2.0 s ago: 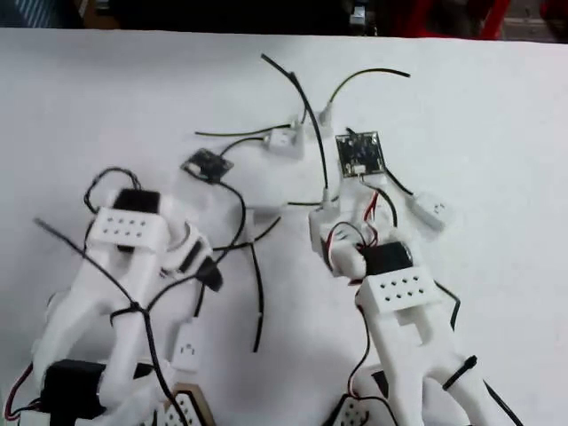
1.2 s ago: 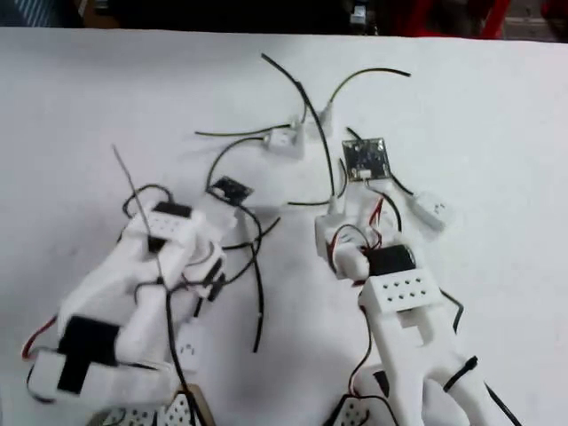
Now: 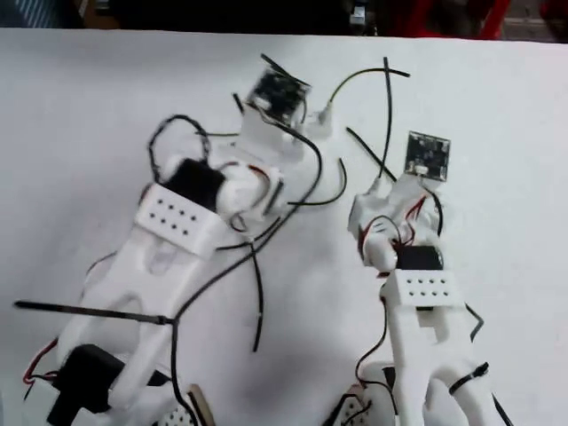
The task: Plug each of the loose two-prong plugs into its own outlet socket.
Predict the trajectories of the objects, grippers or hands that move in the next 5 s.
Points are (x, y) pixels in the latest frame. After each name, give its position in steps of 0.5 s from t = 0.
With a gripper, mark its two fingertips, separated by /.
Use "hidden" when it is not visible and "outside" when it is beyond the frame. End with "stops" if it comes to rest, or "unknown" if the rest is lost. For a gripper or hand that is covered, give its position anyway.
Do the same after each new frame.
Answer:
white plug with black cord: (373, 193) (365, 201) (357, 210) (330, 215) (296, 221) (272, 242) (271, 250) (302, 234) (351, 205) (390, 191) (402, 189)
left gripper: (258, 218)/(262, 212) (251, 229)/(254, 219) (243, 240)/(246, 226) (200, 253)/(203, 239) (184, 247)/(187, 233) (211, 211)/(216, 192) (249, 237)/(255, 211) (266, 259)/(272, 234) (267, 265)/(273, 250) (288, 272)/(294, 260) (299, 261)/(305, 251)
right gripper: (363, 196)/(379, 200) (356, 204)/(372, 206) (349, 212)/(365, 212) (322, 221)/(338, 216) (288, 227)/(304, 220) (263, 246)/(278, 236) (259, 254)/(273, 242) (290, 235)/(306, 227) (341, 200)/(361, 201) (381, 185)/(401, 190) (395, 185)/(414, 190)

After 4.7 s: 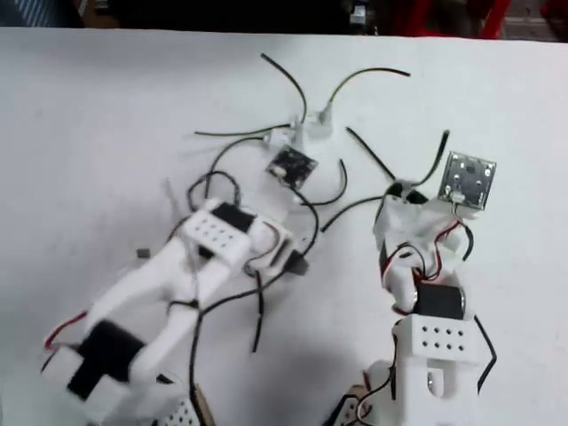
white outlet socket with curved cord: (303, 248) (297, 237) hidden hidden hidden hidden hidden hidden (303, 235) stops
white plug with black cord: (402, 189) (402, 189) (351, 204) (299, 219) (286, 225) (284, 224) (286, 222) (286, 225) (287, 228) (288, 228) (293, 228)
left gripper: (302, 274)/(308, 264) (295, 249)/(300, 240) (239, 233)/(242, 223) (184, 216)/(184, 207) (177, 235)/(177, 226) stops
right gripper: (395, 185)/(414, 190) (395, 185)/(414, 190) (342, 202)/(360, 202) (289, 220)/(306, 215) (277, 226)/(294, 221) (275, 227)/(292, 220) (277, 226)/(294, 219) (277, 230)/(294, 221) (278, 233)/(294, 224) (280, 236)/(296, 225) (283, 234)/(300, 225)

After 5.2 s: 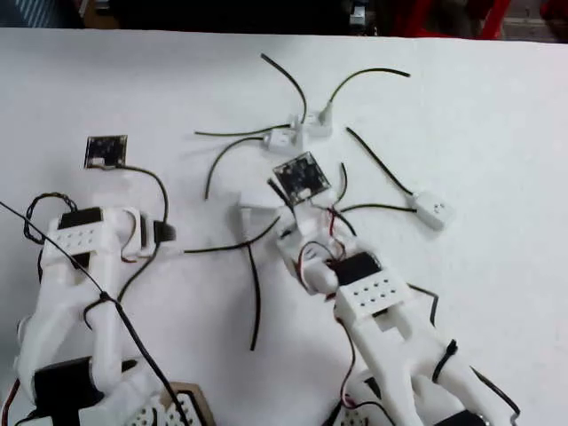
white outlet socket with curved cord: (303, 235) (304, 234) (304, 233) hidden hidden hidden hidden (278, 174) (282, 171) stops
white plug with black cord: (296, 228) (296, 229) (296, 229) (293, 228) (291, 226) (287, 213) (282, 193) (280, 183) (282, 188) (285, 193) (285, 193)
right gripper: (286, 233)/(303, 225) (283, 233)/(301, 225) (281, 233)/(300, 224) (282, 233)/(300, 224) (282, 233)/(299, 224) (278, 222)/(295, 212) (271, 204)/(289, 192) (291, 195)/(311, 183) (351, 202)/(375, 189) (412, 209)/(439, 195) (411, 211)/(430, 199)

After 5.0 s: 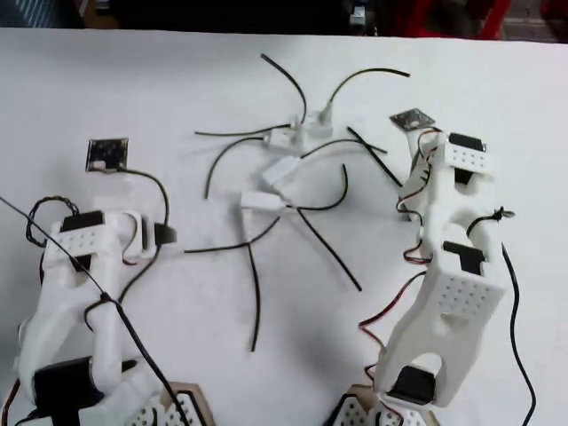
white outlet socket with straight black cord: hidden hidden hidden hidden hidden (288, 285) (281, 307) (281, 307) (281, 300) (280, 281) (278, 262)
left gripper: (176, 241)/(176, 232) (167, 232)/(166, 218) (164, 233)/(163, 217) (169, 246)/(169, 232) (171, 253)/(171, 239) (176, 258)/(177, 243) (202, 272)/(211, 257) (236, 305)/(248, 299) (259, 318)/(273, 316) (268, 301)/(280, 296) (278, 285)/(288, 275)
right gripper: (411, 211)/(430, 199) (419, 200)/(438, 190) (397, 194)/(417, 184) (342, 210)/(361, 198) (304, 251)/(315, 233) (298, 254)/(308, 236) (350, 193)/(370, 192) (399, 195)/(416, 199) (429, 196)/(443, 203) stops

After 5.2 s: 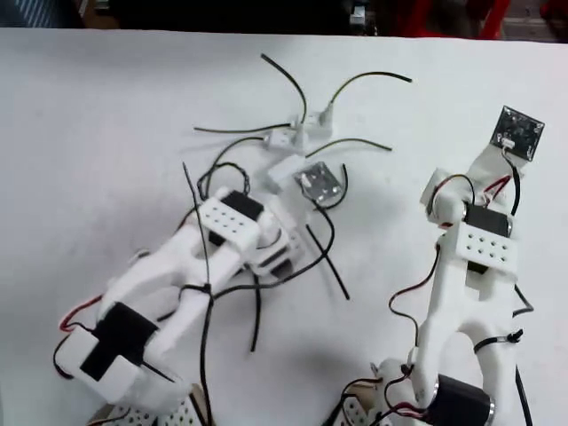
white plug with curved dark cord: (166, 255) (166, 255) (166, 255) (162, 250) (148, 230) hidden hidden hidden hidden hidden (321, 239)
left gripper: (281, 278)/(291, 267) (241, 247)/(250, 234) (178, 257)/(187, 248) (164, 264)/(176, 260) (154, 236)/(165, 230) (194, 209)/(202, 200) (235, 191)/(241, 179) (277, 206)/(283, 196) (304, 214)/(309, 204) (268, 190)/(273, 177) (233, 167)/(236, 149)
right gripper: (429, 196)/(443, 203) (421, 196)/(435, 202) (409, 201)/(423, 206) (408, 201)/(422, 207) (409, 201)/(423, 207) (410, 201)/(425, 207) (413, 202)/(427, 207) (416, 203)/(430, 208) (411, 207)/(426, 211) (371, 219)/(391, 221) (331, 232)/(357, 231)

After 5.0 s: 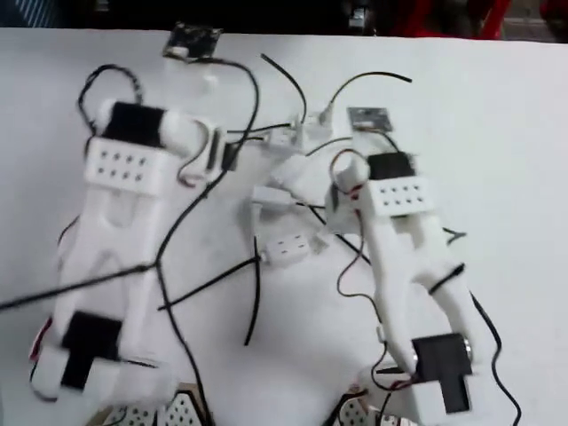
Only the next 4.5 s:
white plug with curved dark cord: (321, 239) (320, 238) (321, 239) (332, 241) (345, 248) (349, 258) (347, 254) (345, 251) (346, 243) (351, 228)
left gripper: (233, 167)/(236, 149) (210, 230)/(212, 217) (201, 249)/(202, 236) stops
right gripper: (331, 232)/(357, 231) (311, 236)/(337, 233) (310, 234)/(335, 236) (325, 236)/(342, 236) (335, 246)/(352, 242) (339, 265)/(357, 259) (337, 258)/(355, 252) (336, 251)/(353, 246) (337, 242)/(353, 236) (342, 229)/(358, 224)

